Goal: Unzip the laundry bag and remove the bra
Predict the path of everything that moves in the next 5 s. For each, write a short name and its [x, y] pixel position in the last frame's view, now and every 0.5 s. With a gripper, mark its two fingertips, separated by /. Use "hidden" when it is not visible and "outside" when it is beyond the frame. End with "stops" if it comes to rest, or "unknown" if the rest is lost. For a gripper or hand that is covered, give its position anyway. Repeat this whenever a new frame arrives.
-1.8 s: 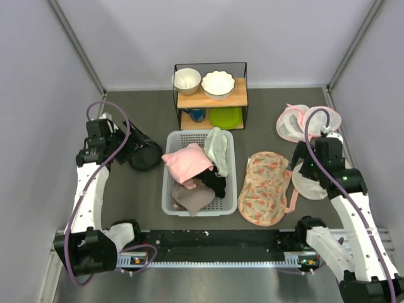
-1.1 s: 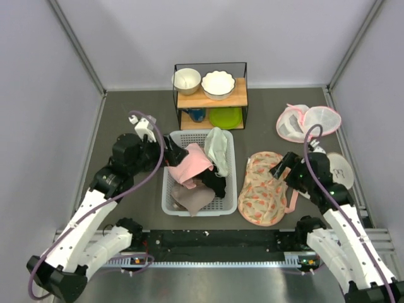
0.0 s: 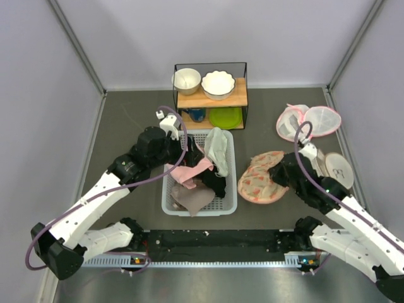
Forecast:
peach floral laundry bag: [264, 178] [258, 191] [256, 196] [257, 194] [262, 177] [260, 167] [253, 170] [252, 167] [260, 159] [263, 158] [264, 161]
robot's left gripper: [184, 151]/[203, 155] [183, 152]/[203, 156] [185, 153]/[205, 157] [187, 153]/[206, 157] [193, 150]/[211, 156] [214, 143]/[228, 151] [236, 145]/[241, 150] [245, 142]/[245, 142] [254, 128]/[254, 128] [253, 129]/[253, 129] [250, 134]/[250, 134]
robot's right gripper: [270, 170]/[270, 170] [280, 166]/[281, 166] [257, 181]/[276, 186] [257, 174]/[273, 178] [277, 159]/[278, 159] [270, 153]/[271, 153] [263, 159]/[264, 159] [268, 149]/[289, 144] [255, 157]/[275, 149] [248, 155]/[264, 149] [256, 148]/[258, 148]

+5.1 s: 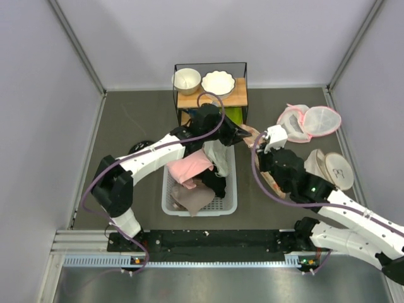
peach floral laundry bag: [264, 162] [264, 175] [266, 179] [266, 180] [266, 180] [267, 181] [268, 182] [269, 184] [271, 182] [275, 182] [266, 183]
robot's left gripper: [250, 135]/[250, 135] [248, 142]/[254, 134] [233, 134]/[240, 133] [251, 157]/[257, 158] [256, 155]/[262, 155] [258, 155]/[262, 155] [261, 156]/[261, 156] [251, 144]/[251, 144] [249, 141]/[249, 141] [257, 145]/[257, 145] [257, 145]/[257, 145]
robot's right gripper: [258, 148]/[259, 148] [264, 155]/[265, 154] [266, 160]/[266, 160] [266, 160]/[267, 159] [266, 160]/[266, 160] [266, 160]/[266, 160] [266, 160]/[267, 160] [271, 165]/[271, 165] [274, 172]/[280, 168] [257, 161]/[281, 150] [264, 151]/[265, 151]

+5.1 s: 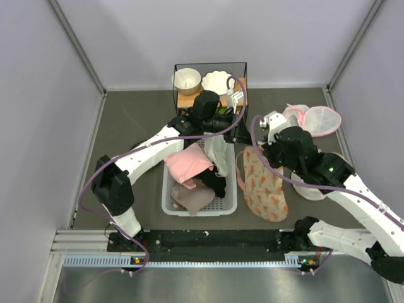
peach floral laundry bag: [264, 183] [278, 175] [272, 155] [261, 175] [264, 175] [267, 178] [271, 180] [271, 181] [271, 179] [269, 176] [269, 171]
robot's left gripper: [257, 144]/[257, 144] [259, 140]/[259, 140] [269, 140]/[269, 140] [270, 147]/[270, 147] [273, 153]/[273, 153] [274, 143]/[274, 143] [275, 161]/[275, 161] [275, 164]/[275, 164] [275, 162]/[275, 162] [271, 159]/[271, 159] [270, 149]/[270, 149]
robot's right gripper: [265, 151]/[266, 151] [308, 155]/[309, 155] [282, 161]/[308, 152] [269, 162]/[295, 153] [277, 159]/[303, 155] [290, 153]/[317, 153] [280, 159]/[307, 159] [269, 170]/[295, 163] [271, 165]/[296, 155] [266, 172]/[288, 160] [281, 163]/[282, 163]

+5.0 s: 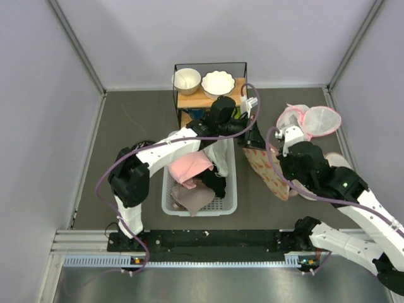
peach floral laundry bag: [269, 171] [280, 162] [275, 177] [275, 177] [273, 178] [270, 178] [276, 175] [278, 171] [273, 168] stops
black bra: hidden hidden [282, 182] [282, 182] [282, 182] hidden hidden hidden [273, 182] [269, 182] [269, 182]
robot's left gripper: [269, 148]/[269, 148] [250, 127]/[250, 127] [264, 142]/[264, 142] [263, 142]/[263, 142] [263, 140]/[263, 140] [248, 132]/[248, 132] [246, 132]/[246, 132] [246, 134]/[251, 133] [236, 133]/[249, 134] [248, 172]/[262, 178] [259, 170]/[275, 178]
robot's right gripper: [282, 162]/[283, 162] [303, 163]/[304, 163] [271, 165]/[297, 157] [264, 156]/[286, 147] [268, 151]/[269, 151] [275, 155]/[275, 155] [290, 156]/[291, 156] [293, 152]/[294, 152] [290, 151]/[290, 151] stops

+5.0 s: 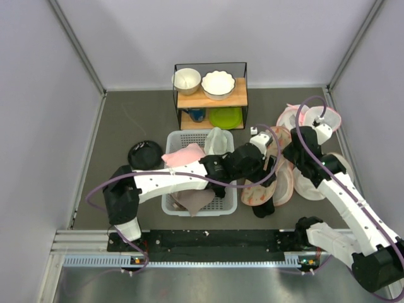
peach floral laundry bag: [270, 169] [270, 168] [269, 172] [268, 172] [269, 172] [269, 173] [271, 175] stops
black bra: [269, 182] [269, 183] [270, 185] [270, 185] [275, 184] [278, 170] [267, 144] [245, 131] [220, 134] [212, 157] [212, 164]
robot's left gripper: [259, 170]/[275, 177] [270, 168]/[270, 168] [251, 155]/[251, 155] [254, 158]/[254, 158] [255, 161]/[255, 161] [261, 162]/[262, 163] [237, 145]/[250, 144] [166, 133]/[182, 128] [145, 146]/[161, 138] [142, 152]/[158, 143] [149, 153]/[165, 146]
robot's right gripper: [287, 149]/[288, 149] [286, 149]/[287, 150] [289, 139]/[307, 151] [277, 170]/[295, 179] [284, 173]/[284, 174] [316, 137]/[317, 137] [333, 99]/[334, 99] [241, 112]/[242, 112] [220, 109]/[221, 109] [213, 133]/[214, 133] [211, 174]/[212, 174]

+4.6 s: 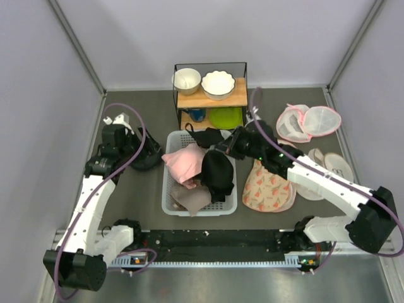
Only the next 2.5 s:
robot's left gripper: [143, 154]/[159, 146] [150, 153]/[165, 146] [149, 152]/[165, 146] [149, 152]/[165, 146] [144, 143]/[161, 136] [136, 142]/[153, 134]
robot's right gripper: [216, 147]/[216, 147] [210, 174]/[210, 174] [201, 152]/[220, 154] [218, 146]/[241, 147] [270, 141]/[297, 146] [289, 145]/[314, 153]

